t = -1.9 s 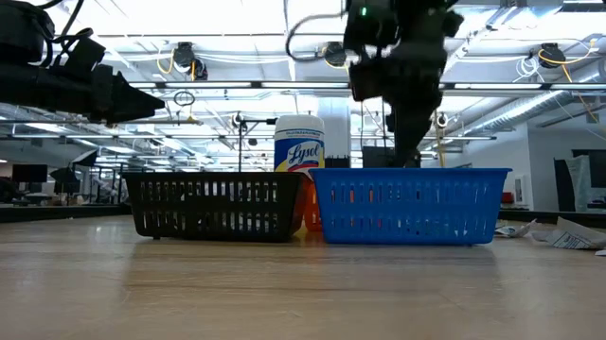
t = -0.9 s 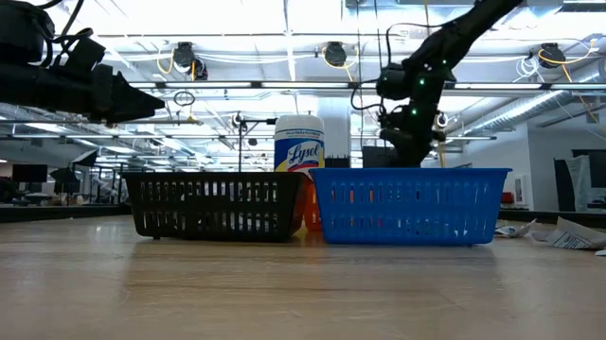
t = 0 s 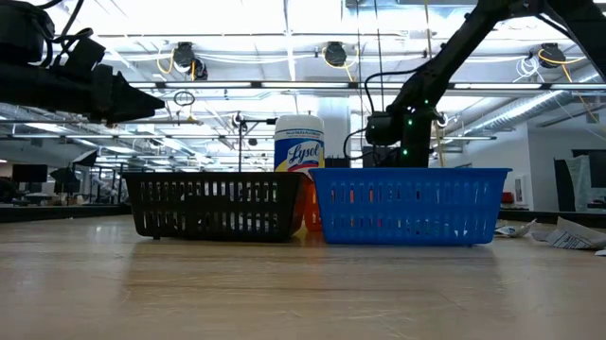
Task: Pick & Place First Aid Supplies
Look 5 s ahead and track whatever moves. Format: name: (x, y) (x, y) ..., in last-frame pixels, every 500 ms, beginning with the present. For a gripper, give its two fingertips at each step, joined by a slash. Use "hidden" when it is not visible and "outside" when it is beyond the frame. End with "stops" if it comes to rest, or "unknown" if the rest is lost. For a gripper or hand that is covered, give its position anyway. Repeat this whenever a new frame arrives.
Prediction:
white paper packet: hidden hidden hidden hidden hidden (405, 150) (413, 201) (420, 224) stops
robot's right gripper: (405, 217)/(412, 216) (412, 217)/(412, 217) (416, 175)/(416, 175) (404, 165)/(404, 165) (396, 144)/(396, 144) (388, 136)/(388, 136) (398, 212)/(398, 212) (387, 176)/(390, 184) (356, 138)/(362, 149) (383, 164)/(398, 163) (396, 183)/(412, 181)

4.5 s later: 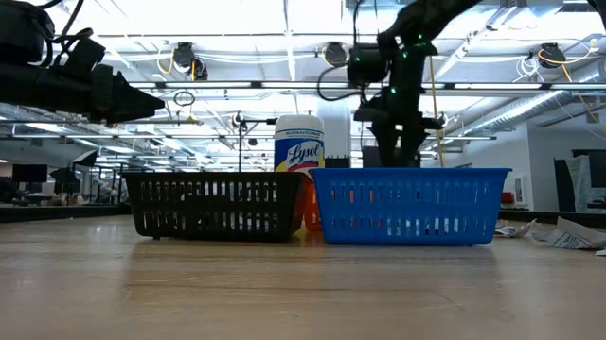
white paper packet: hidden hidden hidden hidden hidden hidden (403, 157) (402, 136) (405, 169) (409, 215) (409, 221)
robot's right gripper: (383, 164)/(398, 163) (396, 183)/(412, 181) (401, 210)/(417, 209) (403, 213)/(407, 213) (400, 198)/(400, 198) (422, 164)/(422, 164) (406, 157)/(406, 157) (401, 132)/(401, 132) (401, 152)/(401, 152) (398, 198)/(398, 198) (401, 193)/(398, 196)

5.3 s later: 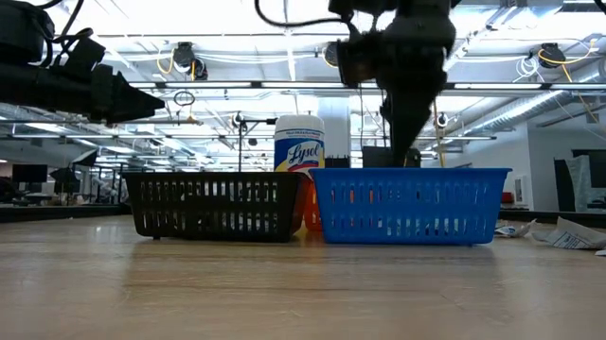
white paper packet: hidden hidden hidden hidden hidden hidden hidden hidden hidden (409, 145) (420, 151)
robot's right gripper: (394, 149)/(391, 160) (386, 149)/(391, 154) (391, 161)/(401, 163) (400, 184)/(411, 184) (410, 214)/(420, 213) (407, 214)/(408, 214) (404, 214)/(404, 214) (403, 180)/(403, 180) (404, 158)/(404, 158) (404, 141)/(404, 141) (409, 152)/(409, 152)

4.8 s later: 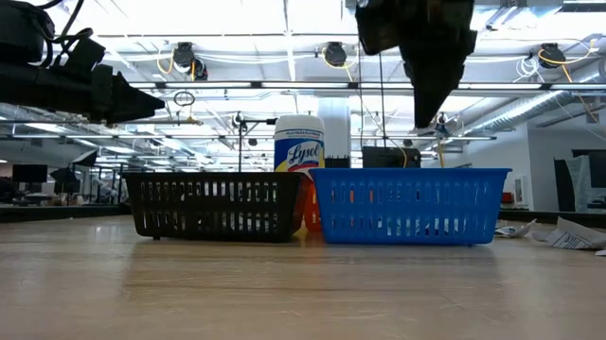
white paper packet: (424, 129) (415, 184) hidden hidden hidden hidden hidden hidden hidden hidden hidden
white paper packet: hidden hidden hidden hidden hidden hidden hidden hidden (442, 165) (418, 144) (409, 127)
robot's right gripper: (417, 127)/(417, 127) (394, 192)/(394, 192) (386, 176)/(387, 178) (359, 148)/(378, 155) (420, 178)/(437, 179) (443, 192)/(458, 191) (439, 212)/(455, 210) (451, 219)/(452, 219) (439, 169)/(440, 169) (409, 143)/(409, 143) (418, 104)/(418, 104)

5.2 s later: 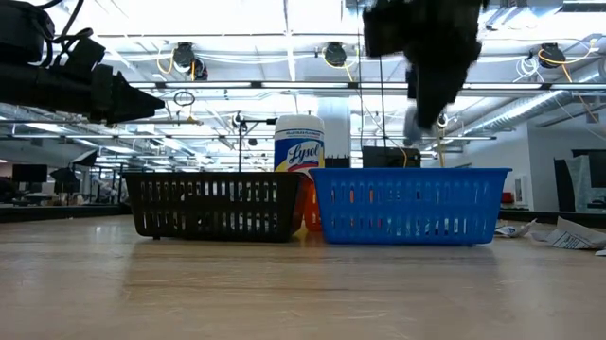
white paper packet: (414, 126) (402, 184) (389, 210) stops
robot's right gripper: (419, 125)/(419, 125) (413, 206)/(413, 206) (397, 165)/(394, 173) (384, 130)/(379, 141) (387, 156)/(400, 151) (409, 163)/(431, 154) (414, 193)/(440, 186) (422, 218)/(452, 213) (421, 221)/(432, 220) (427, 195)/(427, 195) (424, 150)/(424, 150)

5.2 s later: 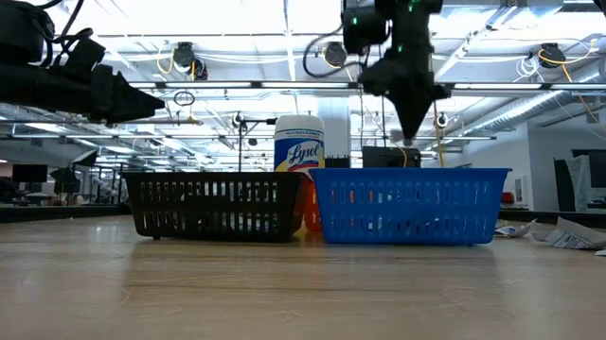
white paper packet: (403, 141) (392, 143) (380, 145) (375, 182) (375, 209) stops
white paper packet: hidden hidden hidden hidden hidden hidden hidden hidden hidden (476, 207) (439, 163)
robot's right gripper: (412, 137)/(412, 137) (408, 97)/(408, 97) (398, 119)/(398, 119) (383, 180)/(384, 180) (364, 156)/(380, 161) (361, 155)/(388, 158) (433, 166)/(461, 166) (451, 192)/(480, 192) (458, 221)/(483, 221) (470, 213)/(471, 213) (446, 163)/(446, 163)

